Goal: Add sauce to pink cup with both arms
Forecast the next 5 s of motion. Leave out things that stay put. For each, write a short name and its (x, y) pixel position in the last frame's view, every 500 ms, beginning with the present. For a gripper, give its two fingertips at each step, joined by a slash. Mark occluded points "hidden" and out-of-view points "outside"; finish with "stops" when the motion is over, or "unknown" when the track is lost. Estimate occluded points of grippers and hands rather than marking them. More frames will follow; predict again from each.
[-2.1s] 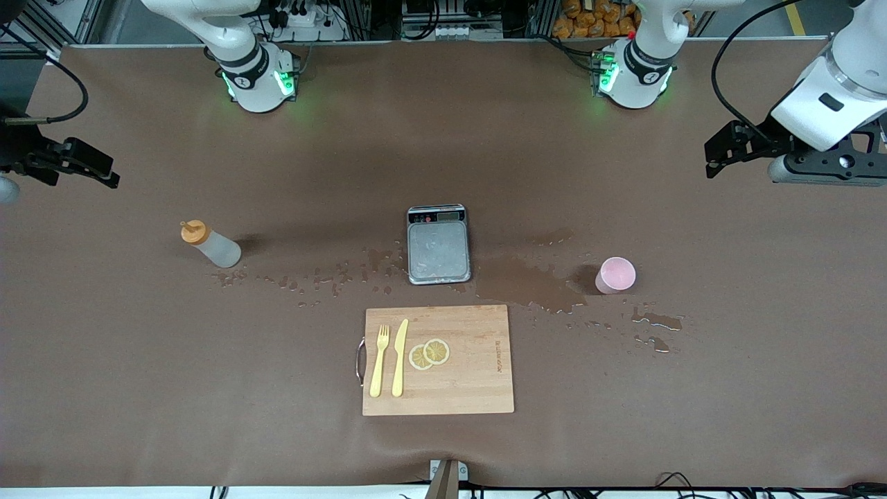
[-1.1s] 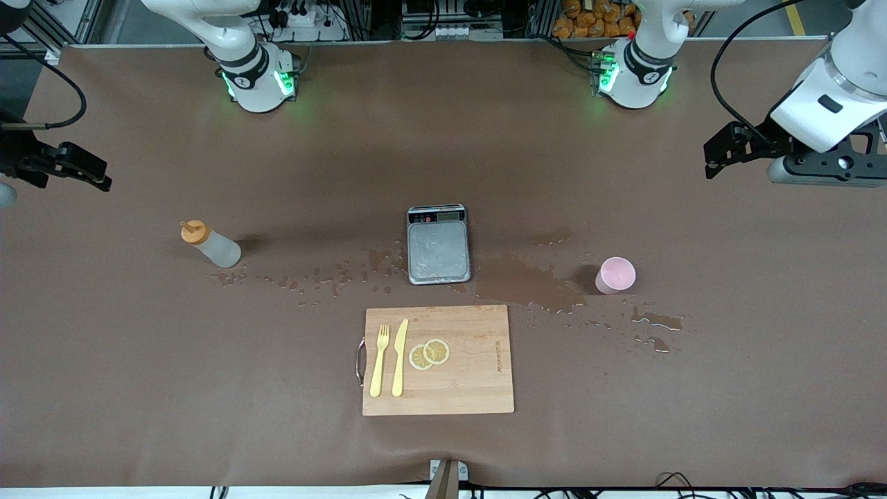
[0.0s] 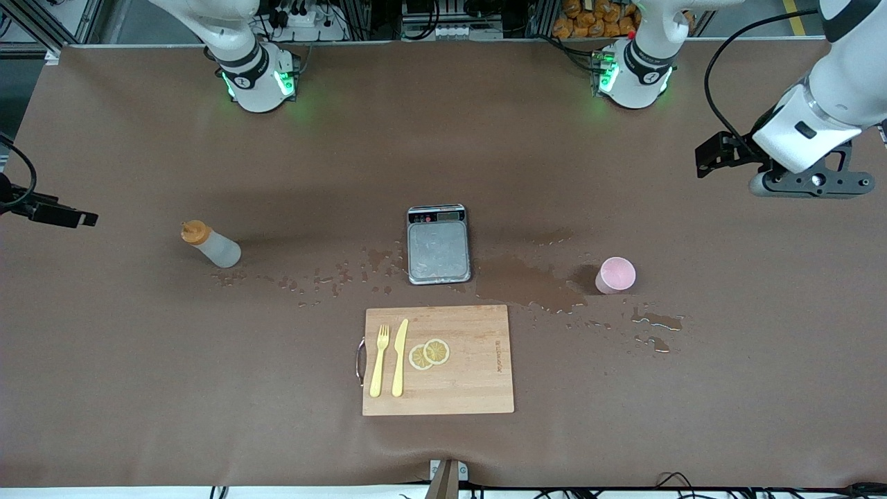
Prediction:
pink cup: (615, 274) (615, 274) (615, 274) (615, 274) (615, 274) (615, 274) (615, 274) (615, 274) (615, 274) (618, 272) (597, 253)
robot's left gripper: (701, 173)/(756, 175) (690, 190)/(740, 189) (689, 227)/(734, 222) (668, 249)/(710, 243) (648, 261)/(688, 256) (626, 276)/(664, 272) (621, 276)/(658, 270) (613, 273)/(649, 267) (620, 271)/(636, 268) (629, 269)/(630, 269) (617, 252)/(619, 252)
robot's right gripper: (59, 203)/(96, 219) (79, 198)/(107, 220) (92, 205)/(116, 230) (115, 217)/(126, 246) (138, 224)/(144, 256) (155, 224)/(163, 255) (181, 228)/(189, 259) (197, 231)/(204, 262) (204, 233)/(211, 260) (210, 231)/(218, 257) (215, 235)/(220, 250)

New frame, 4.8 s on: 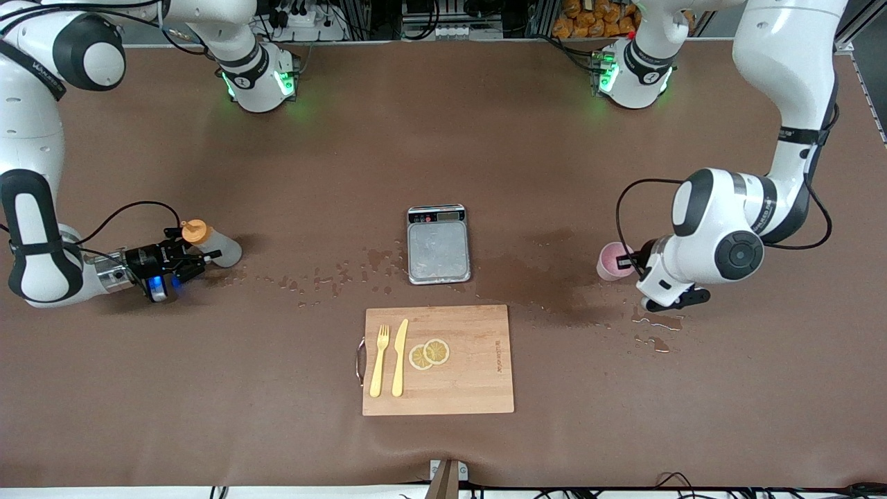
sauce bottle with orange cap: (212, 244) (213, 244) (218, 248) (223, 255) (232, 262) (246, 267) (262, 267) (286, 263) (312, 257) (329, 249) (335, 240)
pink cup: (615, 261) (566, 241) (501, 222) (460, 231) (436, 239) (432, 247) stops
robot's left gripper: (628, 259)/(630, 259) (579, 238)/(580, 238) (517, 217)/(518, 216) (465, 222)/(467, 222) (445, 238)/(446, 237) (441, 240)/(442, 239) (438, 242)/(442, 239) (428, 254)/(453, 236) (445, 249)/(477, 224) (528, 260)/(565, 236) (609, 248)/(652, 236)
robot's right gripper: (215, 234)/(220, 251) (217, 237)/(221, 250) (221, 240)/(225, 254) (223, 247)/(229, 262) (240, 254)/(247, 270) (251, 258)/(259, 274) (256, 258)/(264, 274) (294, 250)/(302, 267) (309, 246)/(315, 262) (322, 238)/(327, 254) (318, 231)/(322, 246)

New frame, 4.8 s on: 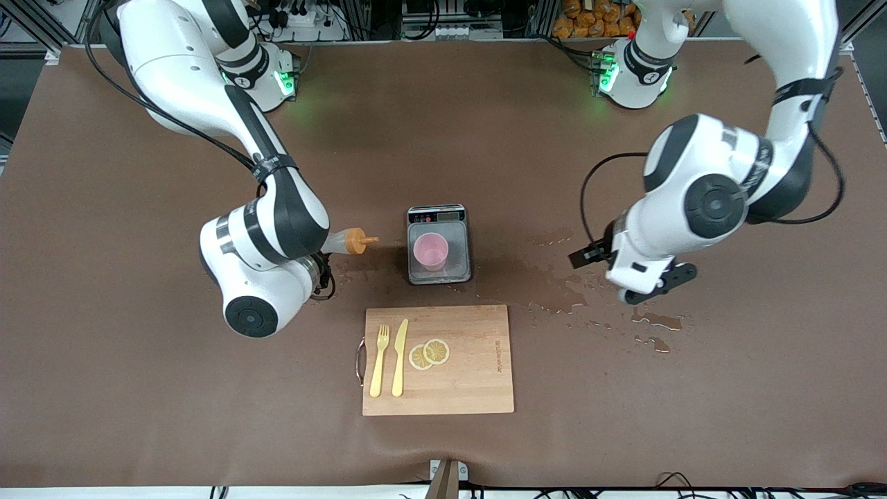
sauce bottle with orange cap: (334, 244) (335, 234) (333, 231) (330, 227) (341, 229) (353, 231) (363, 233) (367, 234) (370, 235) (363, 239) (349, 243)
robot's left gripper: (580, 258)/(621, 241) (639, 235)/(685, 228) (652, 201)/(703, 197) (674, 183)/(728, 185) (701, 153)/(758, 160) (724, 141)/(785, 146) (712, 146)/(771, 148) (709, 148)/(767, 150) stops
robot's right gripper: (323, 233)/(327, 249) (320, 226)/(324, 241) (315, 220)/(318, 235) (316, 214)/(318, 229) (341, 225)/(342, 240) (343, 225)/(343, 240) (350, 221)/(351, 235) (351, 221)/(351, 236) (350, 222)/(351, 236) (348, 223)/(349, 238) (330, 230)/(332, 244)

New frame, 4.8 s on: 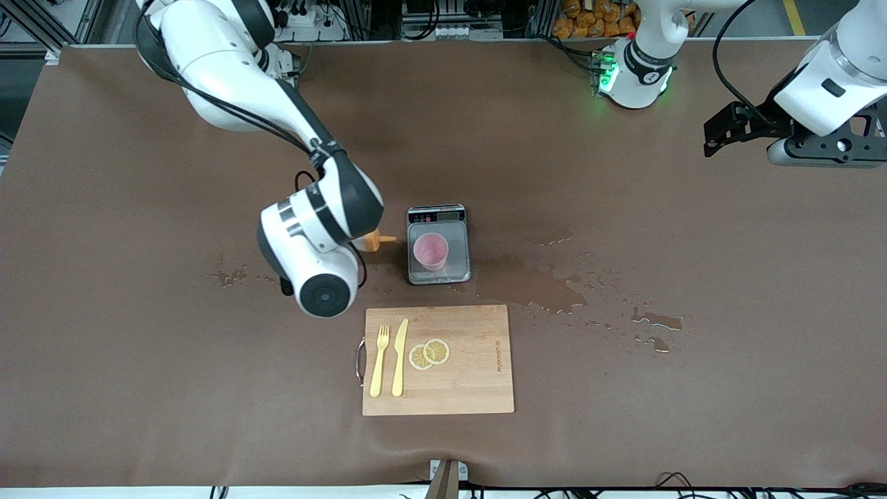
sauce bottle with orange cap: (352, 243) (343, 243) (334, 244) (308, 246) (270, 251) (240, 250) (211, 245) (194, 242) (196, 238) (199, 234) (208, 233)
robot's right gripper: (335, 229)/(337, 244) (331, 229)/(334, 243) (319, 233)/(323, 248) (302, 234)/(308, 249) (268, 239)/(276, 253) (243, 239)/(252, 253) (210, 236)/(219, 249) (200, 234)/(206, 246) (193, 229)/(198, 240) (203, 227)/(208, 237) (203, 226)/(214, 246)

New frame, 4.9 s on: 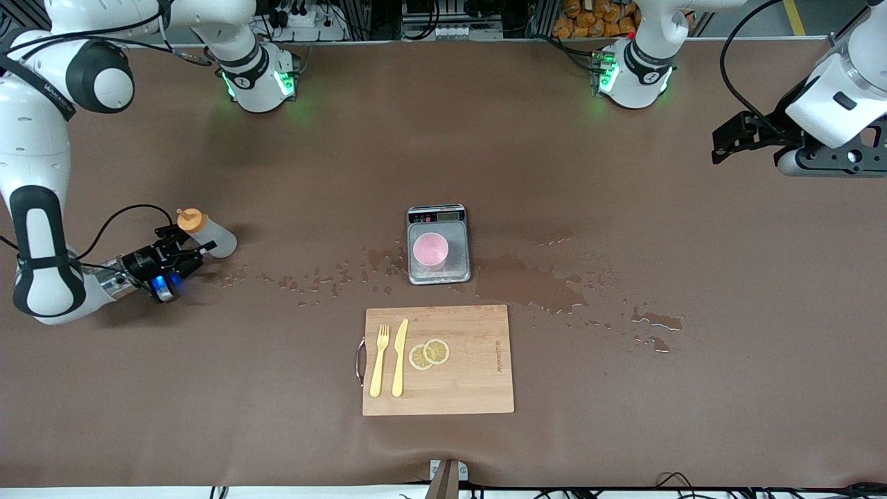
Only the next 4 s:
robot's right gripper: (205, 226)/(214, 242) (181, 235)/(196, 263) (150, 242)/(170, 272) (135, 238)/(164, 266) (128, 234)/(162, 253) (131, 223)/(174, 233) (127, 201)/(172, 206) (120, 199)/(171, 200) unknown

